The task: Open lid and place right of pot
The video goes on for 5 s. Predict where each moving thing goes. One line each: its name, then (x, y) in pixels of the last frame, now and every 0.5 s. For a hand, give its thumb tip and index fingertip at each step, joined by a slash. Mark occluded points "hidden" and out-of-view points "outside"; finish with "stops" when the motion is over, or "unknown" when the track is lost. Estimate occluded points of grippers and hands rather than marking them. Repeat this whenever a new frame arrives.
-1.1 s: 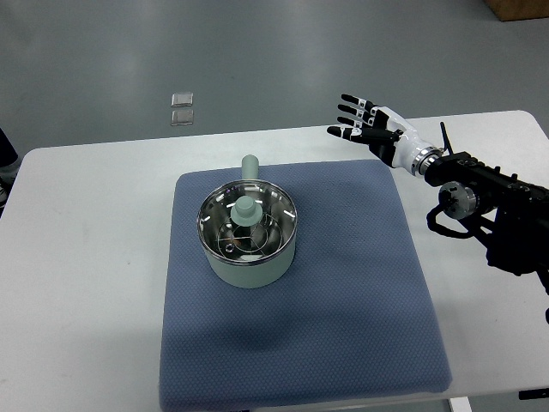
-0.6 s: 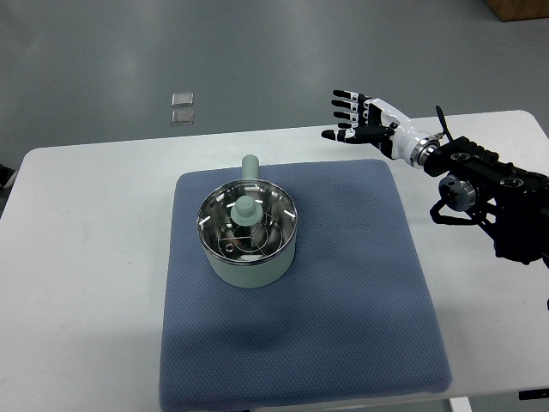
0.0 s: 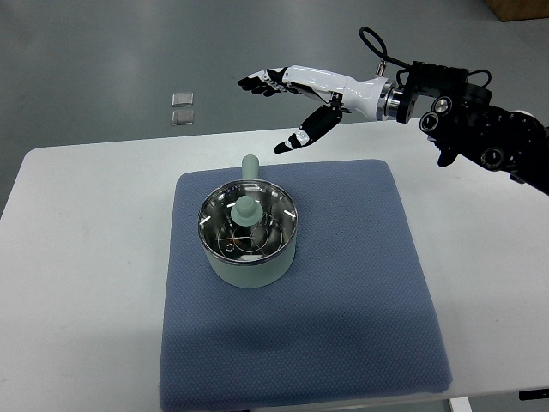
glass lid with green knob: (247, 221) (247, 221) (247, 221) (247, 221) (247, 221) (265, 204) (288, 183) (311, 162) (351, 191) (355, 211) (355, 211)
white and black robot hand: (276, 150)/(238, 82) (277, 176)/(206, 144) (267, 209)/(190, 200) (274, 211)/(207, 203) (261, 207)/(224, 208) (276, 189)/(247, 191) (299, 169)/(272, 168) (322, 148)/(296, 146) (360, 175)/(332, 160) (351, 171)/(318, 123) (334, 130)/(347, 96)

